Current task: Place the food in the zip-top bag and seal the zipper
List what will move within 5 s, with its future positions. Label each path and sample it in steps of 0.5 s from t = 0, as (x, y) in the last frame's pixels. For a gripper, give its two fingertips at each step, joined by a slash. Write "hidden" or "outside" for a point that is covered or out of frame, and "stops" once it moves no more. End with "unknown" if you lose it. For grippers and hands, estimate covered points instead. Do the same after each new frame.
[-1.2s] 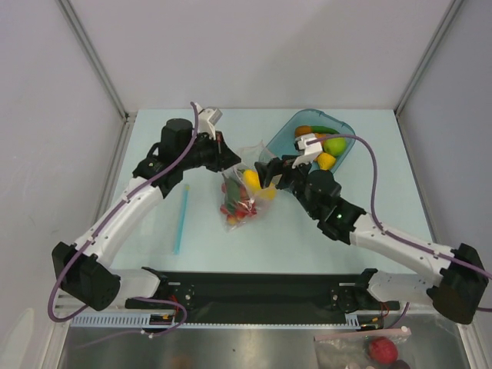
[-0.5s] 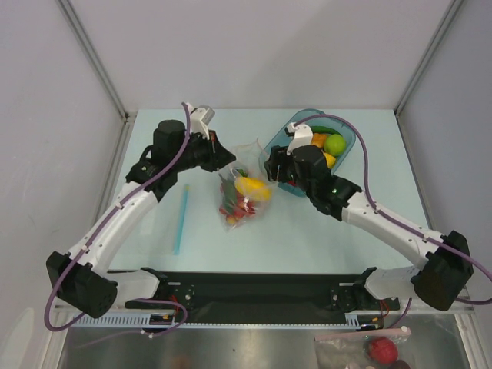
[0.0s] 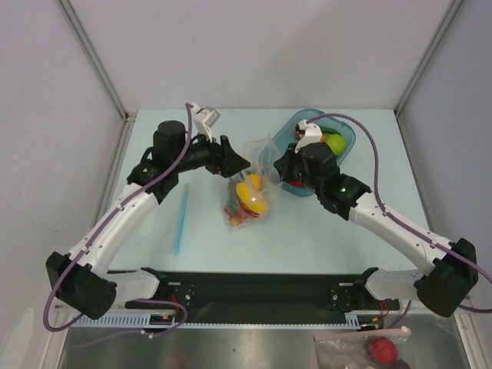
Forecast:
clear zip-top bag with pink zipper: (251, 184) (262, 183) (263, 182) (262, 182) (259, 185) (256, 200) (265, 212) (266, 215) (265, 217) (252, 221) (234, 221)
yellow mango: (251, 198) (261, 197) (260, 196) (258, 197) (252, 199) (252, 217) (261, 225) (262, 227) (260, 228) (247, 226) (228, 223)
small orange fruit: (253, 182) (258, 180) (258, 180) (258, 181) (261, 186) (267, 207) (273, 213) hidden hidden (256, 232) (249, 233)
red fruit bunch with green leaves: (239, 208) (248, 209) (250, 208) (248, 209) (246, 212) (245, 231) (248, 237) (250, 240) (248, 239) (236, 236) (222, 232)
dark round fruit: (237, 182) (242, 180) (241, 181) (244, 181) (252, 182) hidden (268, 204) hidden hidden (261, 227) (258, 229)
robot's left gripper: (235, 156)/(250, 163) (244, 179)/(264, 197) (243, 190)/(264, 211) (255, 191)/(269, 207) (261, 196)/(261, 196) (242, 205)/(242, 205) (252, 228)/(252, 228) (256, 233)/(256, 233) (255, 232)/(255, 232) (228, 220)/(228, 220) (197, 203)/(197, 203)
robot's right gripper: (276, 163)/(276, 163) (285, 162)/(285, 162) (282, 162)/(282, 162) (280, 162)/(280, 162) (280, 161)/(282, 162) (288, 162)/(301, 152) (269, 218)/(268, 196) (253, 236)/(249, 222) (248, 232)/(248, 232) (251, 217)/(251, 217) (271, 199)/(271, 199)

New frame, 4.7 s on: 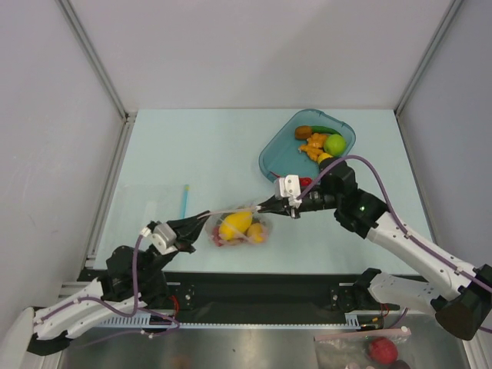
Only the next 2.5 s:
clear zip-top bag with pink zipper: (239, 224) (233, 220) (241, 217) (258, 220) (267, 252) (271, 277)
yellow mango: (235, 224) (227, 223) (234, 220) (249, 225) (255, 251) (261, 275)
small orange fruit: (256, 232) (247, 233) (253, 230) (269, 229) (277, 246) (280, 257)
red fruit bunch with green leaves: (227, 234) (221, 232) (228, 231) (242, 230) (248, 237) (251, 245)
dark round fruit: (261, 227) (258, 229) (263, 225) (275, 221) (279, 230) (281, 236)
robot's left gripper: (210, 210)/(210, 210) (194, 202)/(194, 202) (198, 203)/(198, 203) (218, 189)/(222, 191) (168, 184)/(192, 179) (173, 191)/(198, 186)
robot's right gripper: (259, 207)/(259, 207) (280, 194)/(280, 194) (287, 193)/(287, 193) (303, 176)/(314, 169) (336, 148)/(362, 157) (347, 150)/(371, 163)

